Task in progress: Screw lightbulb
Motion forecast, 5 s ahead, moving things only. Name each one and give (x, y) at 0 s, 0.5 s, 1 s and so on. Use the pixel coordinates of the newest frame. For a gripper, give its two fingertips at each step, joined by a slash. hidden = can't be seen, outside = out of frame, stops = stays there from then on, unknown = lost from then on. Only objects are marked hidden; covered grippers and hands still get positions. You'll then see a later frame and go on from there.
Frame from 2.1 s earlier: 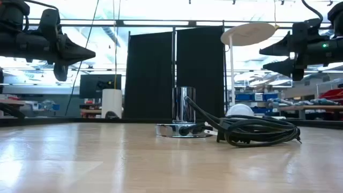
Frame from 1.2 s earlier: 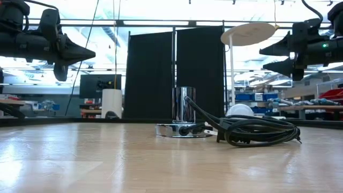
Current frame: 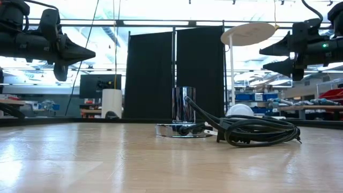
white light bulb: (240, 116) (240, 116) (240, 116) (240, 116) (240, 116) (240, 116) (240, 116) (240, 116) (240, 116) (232, 116) (220, 116)
robot's left gripper: (95, 57)/(95, 57) (95, 57)/(95, 57) (95, 57)/(95, 57) (95, 57)/(95, 57) (92, 33)/(92, 33) (88, 20)/(88, 20) (95, 20)/(95, 20) (127, 32)/(127, 29) (152, 34)/(154, 28) (164, 40)/(165, 35) (158, 56)/(159, 52)
robot's right gripper: (258, 54)/(262, 67) (258, 54)/(262, 67) (258, 54)/(262, 67) (258, 54)/(262, 67) (259, 43)/(262, 60) (266, 21)/(259, 46) (276, 9)/(260, 40) (271, 37)/(260, 65) (274, 79)/(266, 93) (272, 104)/(262, 107) (260, 116)/(259, 116)

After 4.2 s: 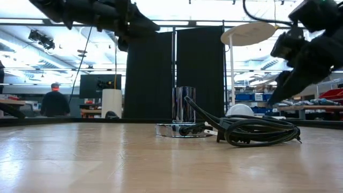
white light bulb: (240, 116) (228, 116) (216, 116) (204, 116) (203, 116) (202, 116) (204, 116) (204, 116) (202, 116) (199, 114) (195, 63)
robot's left gripper: (159, 35)/(160, 30) (163, 45)/(164, 40) (157, 58)/(158, 54) (155, 61)/(156, 57) (152, 75)/(154, 72) (163, 80)/(165, 81) (164, 79)/(166, 79) (166, 73)/(169, 72) (164, 73)/(166, 72) (165, 70)/(164, 72) (177, 44)/(176, 51)
robot's right gripper: (279, 98)/(268, 105) (265, 107)/(259, 109) (256, 116)/(257, 117) (232, 120)/(232, 120) (225, 108)/(224, 109) (221, 115)/(221, 117) (210, 107)/(214, 111) (205, 123)/(212, 126) (201, 127)/(205, 127) (212, 120)/(211, 121) (211, 71)/(208, 76)

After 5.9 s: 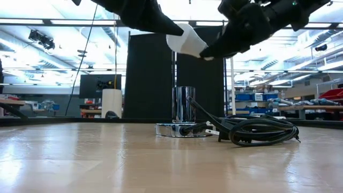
white light bulb: (188, 42) (185, 34) (184, 30) (180, 26) (176, 23) (173, 19) (173, 34) (174, 50) (178, 53) (183, 53) (183, 60)
robot's left gripper: (181, 33)/(183, 33) (183, 36)/(187, 34) (192, 35)/(197, 34) (191, 37)/(195, 37) (186, 39)/(188, 38) (180, 35)/(181, 24) (177, 47)/(177, 37) (182, 65)/(183, 59) (194, 49)/(196, 40) (195, 67)/(196, 63) (194, 70)/(197, 66)
robot's right gripper: (200, 54)/(199, 56) (195, 43)/(194, 45) (197, 46)/(195, 48) (197, 45)/(195, 48) (217, 62)/(213, 66) (218, 71)/(213, 82) (204, 56)/(200, 65) (207, 43)/(201, 53) (199, 59)/(196, 65) (203, 74)/(201, 80) (204, 75)/(202, 81)

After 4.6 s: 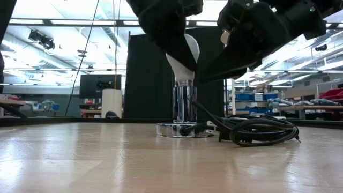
white light bulb: (183, 61) (183, 60) (183, 65) (180, 69) (177, 69) stops
robot's left gripper: (195, 70)/(196, 68) (194, 70)/(196, 66) (194, 76)/(197, 73) (194, 75)/(198, 73) (199, 72)/(203, 68) (195, 62)/(198, 56) (182, 57)/(184, 49) (177, 64)/(177, 57) (178, 71)/(177, 63) (179, 75)/(177, 67) (183, 79)/(181, 73)
robot's right gripper: (204, 74)/(201, 80) (204, 75)/(202, 81) (204, 75)/(202, 81) (204, 75)/(202, 81) (204, 75)/(202, 81) (205, 76)/(202, 81) (208, 78)/(204, 83) (209, 76)/(205, 83) (214, 80)/(209, 86) stops

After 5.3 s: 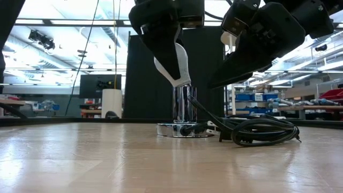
chrome lamp base: (185, 115) (189, 115) (189, 115) (185, 115) (180, 115) (176, 115) (175, 115) (175, 115) (176, 115) (176, 115) (179, 115)
coiled black power cord: (254, 130) (256, 130) (256, 130) (253, 130) (249, 130) stops
robot's left gripper: (183, 83)/(181, 78) (187, 84)/(185, 81) (186, 84)/(184, 82) (180, 80)/(176, 76) (182, 78)/(178, 75) (182, 79)/(177, 77) (184, 79)/(178, 77) (185, 80)/(174, 80) (187, 81)/(168, 84) (190, 80)/(167, 86) (192, 79)/(166, 87)
robot's right gripper: (213, 80)/(208, 85) (213, 79)/(208, 85) (207, 96)/(202, 102) (192, 97)/(190, 103) (186, 95)/(186, 101) (175, 90)/(176, 94) (184, 104)/(184, 106) (183, 104)/(184, 105) (183, 104)/(184, 106) (195, 100)/(193, 103) (199, 99)/(196, 103)

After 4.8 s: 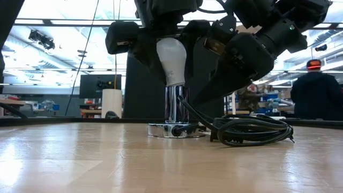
white light bulb: (172, 63) (175, 63) (173, 64) (171, 65) (172, 67) (174, 68) (177, 68) (171, 70) stops
robot's left gripper: (191, 79)/(167, 86) (198, 77)/(171, 87) (195, 78)/(170, 87) (186, 83)/(161, 87) (189, 82)/(169, 85) (189, 82)/(167, 86) (190, 73)/(172, 78) (179, 75)/(160, 79) (165, 74)/(149, 76) (160, 61)/(145, 62) (145, 85)/(130, 87)
robot's right gripper: (196, 100)/(194, 103) (200, 94)/(196, 100) (193, 102)/(190, 105) (196, 101)/(191, 107) (196, 101)/(191, 107) (196, 101)/(192, 107) (199, 85)/(195, 93) (204, 89)/(199, 96) (208, 78)/(204, 86) (210, 80)/(205, 88) (213, 81)/(208, 88)

